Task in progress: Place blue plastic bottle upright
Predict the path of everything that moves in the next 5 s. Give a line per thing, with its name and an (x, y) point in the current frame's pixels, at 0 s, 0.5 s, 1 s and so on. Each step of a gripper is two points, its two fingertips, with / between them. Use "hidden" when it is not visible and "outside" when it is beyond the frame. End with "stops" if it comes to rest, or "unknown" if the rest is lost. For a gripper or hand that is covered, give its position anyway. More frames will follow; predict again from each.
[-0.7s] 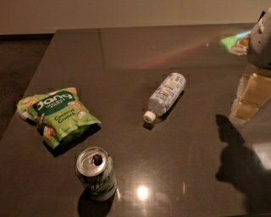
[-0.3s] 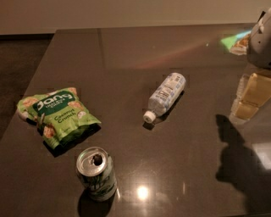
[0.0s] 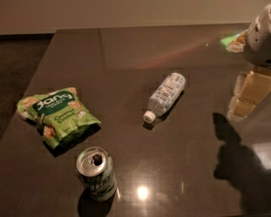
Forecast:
clear plastic bottle with blue label: (166, 96) (166, 96) (166, 96) (166, 96) (166, 96) (166, 96) (166, 96) (166, 96) (169, 95) (171, 89) (170, 76)
robot gripper: (227, 49)/(232, 117) (203, 43)/(219, 107) (178, 45)/(208, 102) (158, 52)/(200, 103) (147, 63)/(196, 106) (140, 75)/(194, 110) (138, 84)/(189, 111) (143, 90)/(181, 109) (152, 90)/(175, 106) (156, 82)/(174, 99) (159, 64)/(173, 84)

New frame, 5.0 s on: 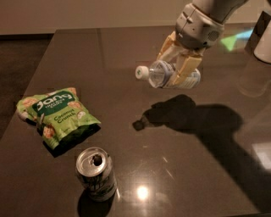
clear plastic bottle with blue label: (170, 76) (165, 77) (157, 82) (147, 88) (138, 90) (134, 91) (131, 92) (131, 92) (133, 92) (134, 90) (134, 89)
robot gripper: (159, 64)/(173, 84) (158, 64)/(166, 86) (153, 67)/(159, 92) (146, 71)/(150, 98) (138, 75)/(139, 101) (136, 77)/(135, 100) (134, 78)/(131, 99) (136, 80)/(131, 98) (138, 81)/(133, 98) (140, 77)/(137, 100) (139, 65)/(141, 108)

